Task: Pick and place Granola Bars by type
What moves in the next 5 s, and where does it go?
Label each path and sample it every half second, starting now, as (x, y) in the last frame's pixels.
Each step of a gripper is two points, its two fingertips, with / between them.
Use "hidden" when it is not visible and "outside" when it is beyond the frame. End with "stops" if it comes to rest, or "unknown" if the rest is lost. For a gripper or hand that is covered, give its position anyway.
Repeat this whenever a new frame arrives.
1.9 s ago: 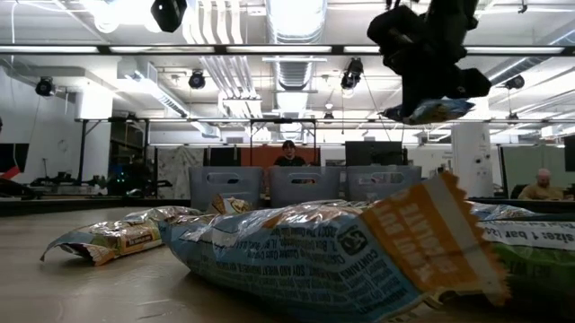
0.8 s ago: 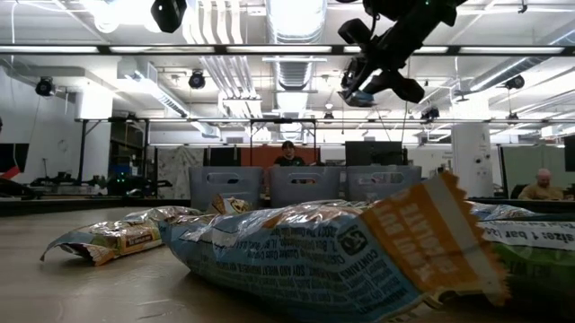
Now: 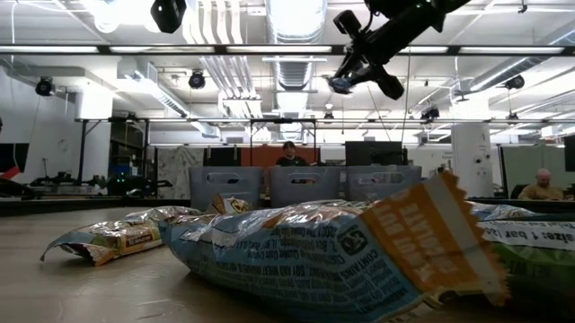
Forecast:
blue granola bar: (340, 85) (319, 88) (315, 118) (311, 147) hidden hidden hidden hidden hidden hidden hidden
robot's right gripper: (331, 85)/(334, 89) (312, 86)/(315, 90) (303, 112)/(306, 115) (302, 146)/(307, 149) (304, 160)/(308, 163) (301, 159)/(312, 165) (303, 149)/(308, 152) (299, 89)/(299, 89) outside outside outside

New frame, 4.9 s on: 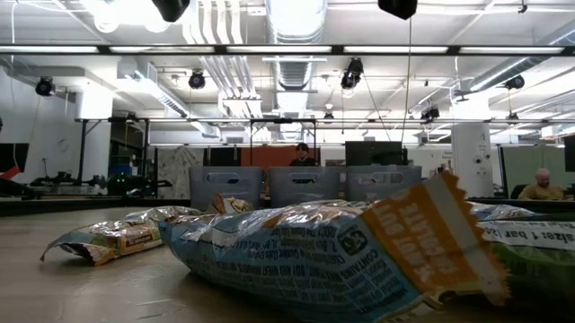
robot's left gripper: outside outside outside outside (271, 19)/(258, 3) (274, 72)/(255, 66) (264, 108)/(236, 107) (263, 130)/(229, 134) (252, 158)/(214, 162) (255, 175)/(217, 181) (244, 199)/(206, 206)

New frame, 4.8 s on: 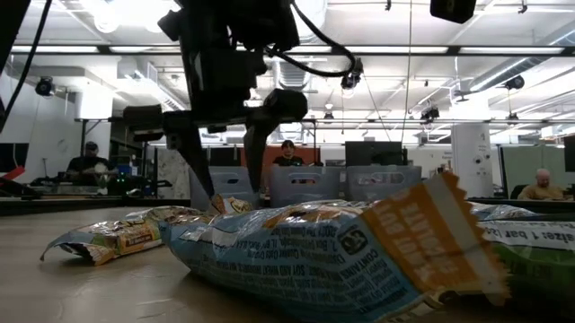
granola bar with orange wrapper end: (230, 207) (228, 206) (225, 205) (223, 204) (223, 204) (226, 204) (244, 198) (284, 168) (314, 124) (325, 94) (324, 89)
robot's left gripper: (250, 189)/(212, 196) (248, 199)/(209, 206) (257, 200)/(219, 209) (256, 214)/(218, 223) (246, 218)/(221, 223) (241, 218)/(220, 222) (248, 210)/(232, 213) (282, 174)/(269, 178) (303, 127)/(295, 131) (313, 104)/(309, 107) (312, 98)/(310, 100)

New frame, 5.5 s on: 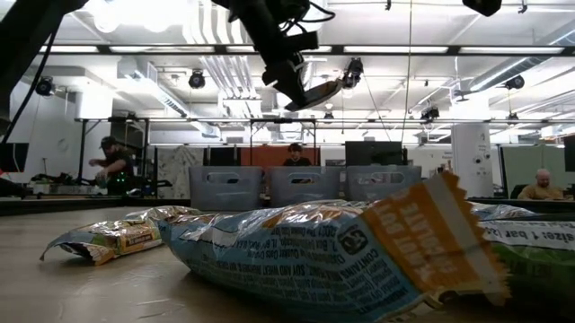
granola bar with orange wrapper end: (314, 96) (343, 61) (351, 68) (358, 91) (361, 123) (359, 145) (358, 155) hidden hidden hidden hidden
robot's left gripper: (305, 103)/(304, 105) (337, 75)/(339, 73) (349, 79)/(353, 73) (360, 97)/(364, 90) (362, 127)/(367, 120) (359, 151)/(364, 145) (359, 159)/(364, 152) (357, 163)/(362, 156) (356, 164)/(366, 153) (360, 162)/(370, 149) (367, 148)/(368, 146)

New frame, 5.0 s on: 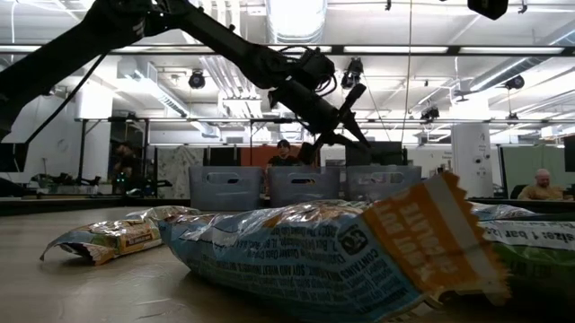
robot's left gripper: (367, 148)/(368, 146) (365, 127)/(365, 127) (370, 48)/(370, 48) outside outside outside outside outside outside outside outside
robot's right gripper: outside outside (439, 0)/(439, 0) outside (433, 9)/(433, 9) (434, 8)/(434, 9) (429, 14)/(429, 14) (423, 30)/(423, 30) (425, 48)/(425, 48) (427, 70)/(427, 70) (434, 78)/(434, 78)

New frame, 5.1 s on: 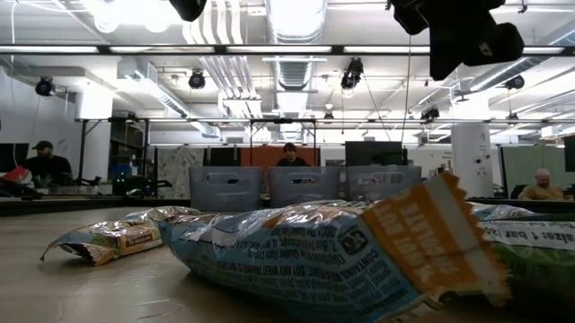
robot's right gripper: (436, 79)/(437, 79) (429, 91)/(446, 108) (431, 118)/(453, 137) (424, 113)/(445, 132) (413, 103)/(434, 124) (420, 75)/(442, 95) (416, 90)/(441, 107) (422, 152)/(449, 162) (405, 174)/(442, 181) (412, 200)/(448, 203) (408, 215)/(442, 218)

